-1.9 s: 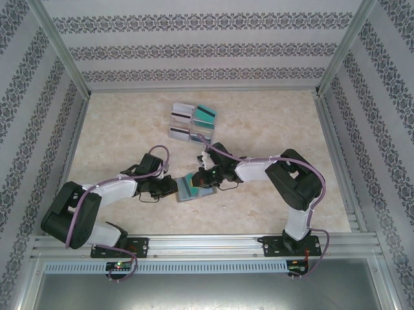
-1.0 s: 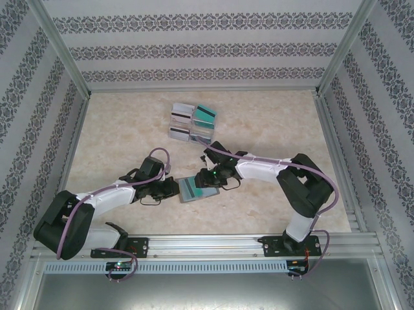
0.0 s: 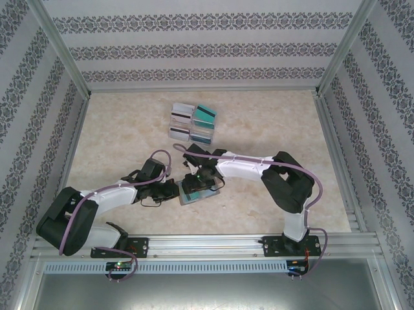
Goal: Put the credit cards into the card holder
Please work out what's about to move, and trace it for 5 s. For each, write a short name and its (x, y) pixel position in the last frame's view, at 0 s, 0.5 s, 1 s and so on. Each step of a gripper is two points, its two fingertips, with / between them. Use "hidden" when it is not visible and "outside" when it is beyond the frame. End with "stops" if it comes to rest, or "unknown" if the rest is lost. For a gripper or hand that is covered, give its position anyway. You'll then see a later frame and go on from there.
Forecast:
robot's right gripper: (187, 192)/(196, 190) (189, 194)/(198, 191) (201, 180)/(211, 178) (200, 183)/(209, 183) (204, 183)/(214, 183) (202, 185)/(212, 184) (196, 185)/(205, 185) (183, 182)/(191, 183) (191, 181)/(200, 182) (202, 182)/(212, 182) (200, 183)/(209, 182)

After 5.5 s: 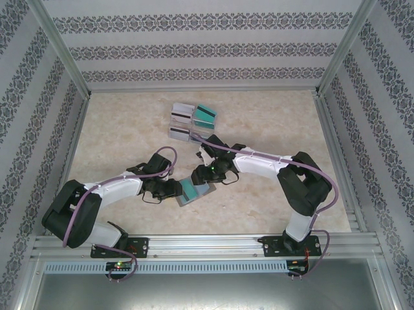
open card holder wallet: (195, 189) (195, 189) (195, 189) (195, 189) (197, 187) (200, 185) (201, 184) stops
teal card with black stripe: (188, 190) (188, 190) (188, 190) (188, 190) (191, 188) (194, 187) (196, 186) stops
robot's left gripper: (174, 196)/(181, 194) (174, 196)/(181, 194) (174, 196)/(181, 194) (174, 196)/(181, 194) (174, 196)/(181, 194) (174, 195)/(181, 193) (178, 189)/(185, 187) (184, 182)/(191, 181) (185, 182)/(192, 180) (185, 182)/(191, 181) (181, 184)/(187, 184)
robot's right gripper: (195, 183)/(205, 182) (197, 181)/(208, 179) (200, 176)/(211, 175) (185, 190)/(195, 188) (191, 187)/(201, 185) (194, 183)/(205, 180) (195, 181)/(206, 179) (196, 180)/(207, 179) (198, 177)/(208, 177) (201, 175)/(211, 175) (202, 174)/(212, 174)

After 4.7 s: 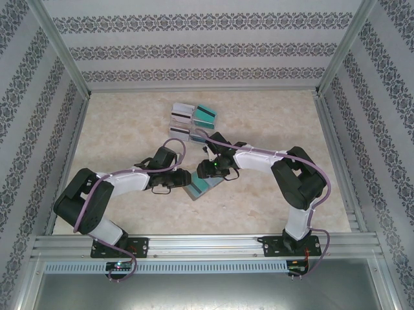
open card holder wallet: (203, 181) (203, 181) (200, 181) (197, 181) (195, 181) (194, 180) (191, 179) (185, 177) stops
teal card with black stripe: (198, 183) (197, 183) (195, 184) (193, 185) (193, 185) (195, 183) (193, 180) (191, 177) stops
robot's left gripper: (184, 182)/(190, 182) (181, 185)/(187, 184) (180, 186)/(186, 185) (175, 167)/(183, 166) (177, 184)/(181, 183) (185, 196)/(189, 196) (198, 192)/(204, 192) (196, 160)/(203, 160) (168, 144)/(175, 141) stops
robot's right gripper: (201, 175)/(212, 175) (202, 174)/(212, 174) (203, 171)/(213, 171) (211, 175)/(221, 176) (208, 188)/(218, 189) (187, 169)/(197, 171) (186, 156)/(195, 157) (210, 126)/(221, 125) (209, 109)/(222, 103) (206, 111)/(217, 104) (202, 127)/(212, 118)

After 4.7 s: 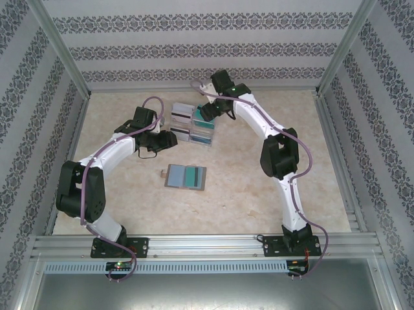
robot's right gripper: (205, 115)/(216, 108) (203, 125)/(213, 115) (208, 106)/(220, 98) (205, 112)/(216, 104) (205, 113)/(215, 105) (206, 112)/(215, 106) (207, 111)/(214, 106) (205, 113)/(214, 106) (207, 112)/(213, 108) (208, 111)/(212, 108) (209, 109)/(211, 107)

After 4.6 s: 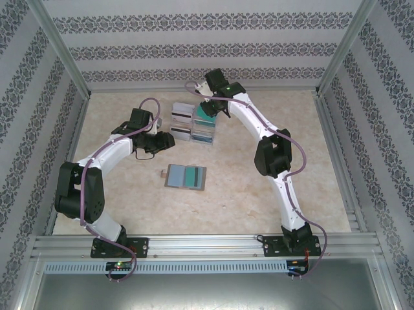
robot's left gripper: (166, 147)/(174, 144) (167, 147)/(174, 145) (168, 147)/(175, 145) (168, 144)/(176, 142) (169, 144)/(176, 141) (179, 110)/(185, 107) (191, 100)/(197, 96) (196, 101)/(202, 98) (195, 98)/(199, 100) (198, 100)/(200, 103) (198, 102)/(200, 105)
robot's right gripper: (208, 110)/(211, 108) (208, 109)/(211, 107) (210, 108)/(211, 107) (210, 107)/(211, 106) (209, 106)/(210, 106) (208, 107)/(209, 107) (204, 110)/(205, 110) stops

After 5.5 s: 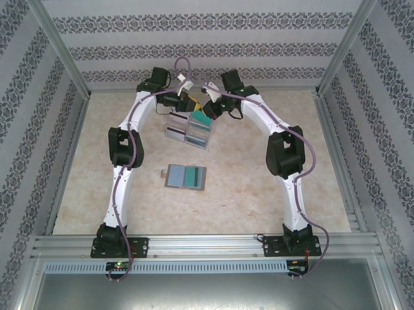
teal card with black stripe: (202, 116) (202, 116) (202, 115) (201, 113) (200, 112) (197, 115) (194, 121) (193, 124) (192, 145) (193, 175) (192, 176)
robot's left gripper: (198, 105)/(199, 107) (198, 106)/(198, 106) (198, 106)/(198, 106) (196, 104)/(196, 104) (195, 99)/(195, 99) (190, 106)/(190, 106) (189, 112)/(189, 112) (190, 113)/(190, 113) (188, 118)/(188, 119) (163, 141)/(171, 142) (157, 177)/(164, 176)
robot's right gripper: (204, 112)/(204, 112) (204, 112)/(204, 112) (202, 114)/(206, 111) (202, 112)/(209, 108) (203, 103)/(210, 99) (205, 106)/(209, 104) (198, 116)/(201, 116) (196, 121)/(197, 120) (197, 138)/(197, 138) (191, 175)/(192, 175) (196, 173)/(196, 173)

